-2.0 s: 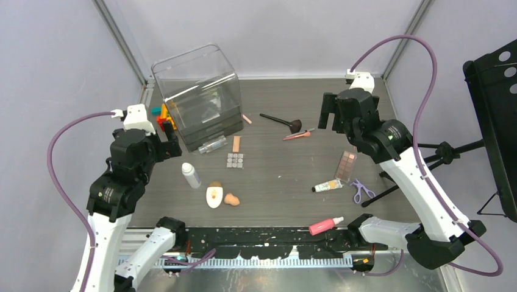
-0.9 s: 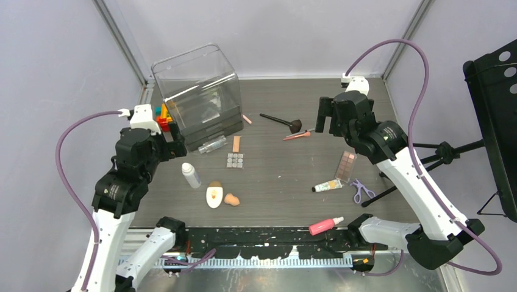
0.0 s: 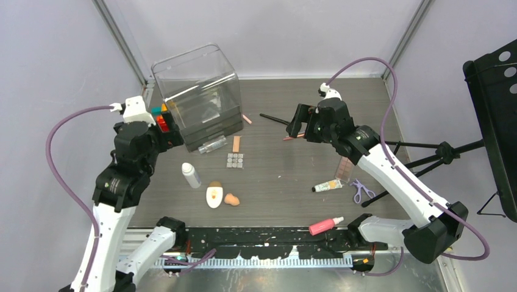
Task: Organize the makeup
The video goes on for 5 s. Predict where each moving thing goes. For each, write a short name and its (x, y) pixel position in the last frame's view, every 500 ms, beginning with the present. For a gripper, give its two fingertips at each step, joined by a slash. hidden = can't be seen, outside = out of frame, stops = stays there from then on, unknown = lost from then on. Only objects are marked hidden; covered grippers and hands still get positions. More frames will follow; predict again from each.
clear acrylic makeup organizer: (199, 97) (199, 97) (199, 97) (203, 95) (214, 92) stops
clear organizer drawer: (208, 123) (208, 123) (208, 123) (212, 122) (222, 119) stops
slim pink lip gloss stick: (246, 118) (246, 118) (246, 118) (249, 116) (257, 111) stops
robot's left gripper: (148, 132)/(177, 125) (151, 119)/(179, 110) (159, 106)/(180, 94) (181, 102)/(201, 95) (193, 105)/(214, 101) (176, 113)/(200, 109) (171, 98)/(197, 94) (177, 86)/(201, 82) (168, 71)/(195, 66) (157, 67)/(181, 60) (171, 72)/(191, 67)
robot's right gripper: (288, 129)/(311, 132) (293, 130)/(315, 134) (295, 134)/(317, 137) (294, 136)/(316, 139) (292, 139)/(313, 142) (297, 144)/(318, 148) (295, 141)/(316, 146) (293, 141)/(313, 146) (286, 145)/(305, 150) stops

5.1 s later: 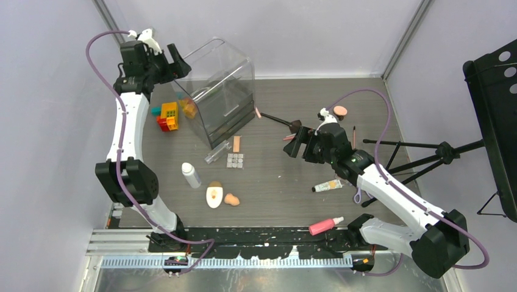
clear acrylic makeup organizer: (214, 92) (221, 94) stops
small clear bottle: (217, 152) (224, 157) (229, 161) stops
robot's left gripper: (172, 73)/(191, 67) (179, 75)/(190, 71) (181, 80)/(190, 77) (177, 80)/(193, 74) (179, 63)/(197, 61) (189, 64)/(206, 63) (195, 55)/(215, 59) (200, 66)/(219, 70) (197, 70)/(217, 74) (193, 72)/(214, 76) (192, 72)/(213, 76)
robot's right gripper: (285, 149)/(304, 153) (286, 153)/(304, 157) (284, 153)/(302, 157) (283, 154)/(300, 159) (283, 152)/(300, 157) (271, 133)/(285, 140) (265, 137)/(277, 144) (263, 136)/(273, 144) (262, 136)/(270, 143) (258, 131)/(263, 136) (254, 124)/(258, 129)

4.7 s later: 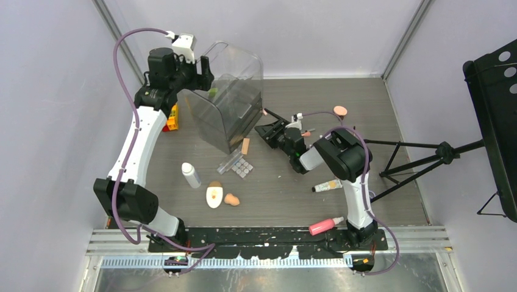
clear organizer drawer: (229, 122) (229, 122) (229, 122) (228, 121) (226, 120) (223, 119) (227, 121) (232, 124) (237, 126) (242, 129) (246, 131)
peach rectangular tube: (245, 146) (245, 146) (245, 146) (245, 146) (245, 146) (245, 146) (245, 146) (245, 146) (248, 147) (250, 149) (254, 151)
square nine-pan palette: (242, 168) (242, 168) (242, 168) (242, 168) (242, 168) (242, 168) (242, 168) (243, 169) (245, 172) (246, 175) (247, 177)
robot's left gripper: (192, 72)/(213, 76) (192, 72)/(213, 76) (191, 72)/(212, 76) (189, 73)/(210, 76) (184, 75)/(206, 78) stops
robot's right gripper: (256, 127)/(260, 132) (253, 124)/(256, 129) (252, 123)/(254, 127) (247, 120)/(250, 124) (239, 123)/(241, 126) (238, 123)/(239, 125) (241, 125)/(241, 125) (247, 126)/(247, 126) (252, 130)/(252, 130) (257, 133)/(257, 133) (260, 135)/(260, 135)

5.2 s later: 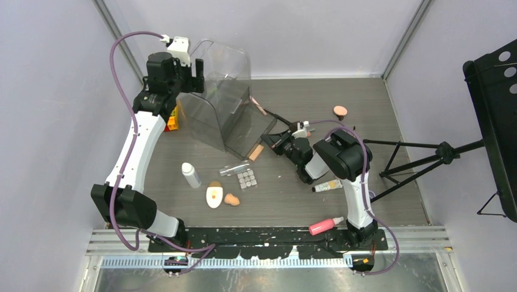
robot's right gripper: (263, 135)/(263, 135) (266, 136)/(266, 136) (268, 136)/(269, 138) (270, 133)/(274, 136) (279, 109)/(285, 112) (278, 104)/(286, 104) (280, 99)/(290, 99) (272, 101)/(281, 99) (265, 96)/(275, 94) (260, 102)/(268, 99) (258, 106)/(266, 102)

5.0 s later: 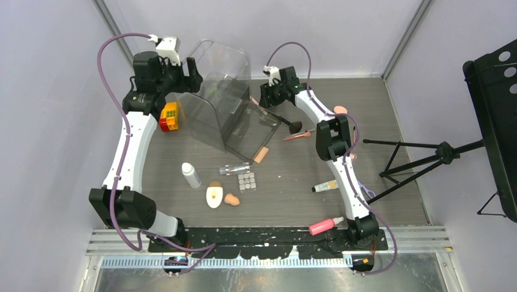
slim pink lip gloss stick: (258, 106) (258, 103) (259, 103) (263, 100) (279, 88) (277, 85) (262, 112) (248, 138) (256, 143) (261, 145) (262, 144)
black powder brush: (284, 121) (284, 121) (291, 118) (297, 116) stops
robot's right gripper: (259, 106)/(266, 103) (259, 108)/(267, 102) (262, 109)/(265, 106) (266, 107)/(268, 106) (284, 92)/(287, 92) (271, 99)/(273, 100) (245, 128)/(248, 129) (245, 132)/(252, 135) (254, 122)/(262, 125) (275, 126)/(284, 131) (269, 128)/(277, 132)

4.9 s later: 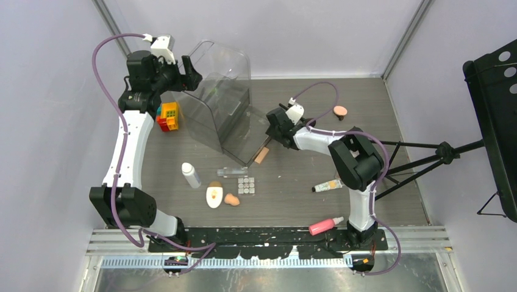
black powder brush: (298, 117) (298, 117) (298, 117) (298, 117) (299, 116) (304, 102) (289, 93) (253, 107) (251, 123) (250, 133) (249, 136)
robot's right gripper: (271, 130)/(279, 134) (265, 121)/(273, 124) (287, 112)/(296, 115) (291, 116)/(301, 113) (296, 120)/(300, 118) (305, 109)/(306, 109) (296, 82)/(298, 83) (250, 108)/(252, 109) (250, 125)/(252, 125) (245, 129)/(254, 134) (277, 105)/(289, 111)

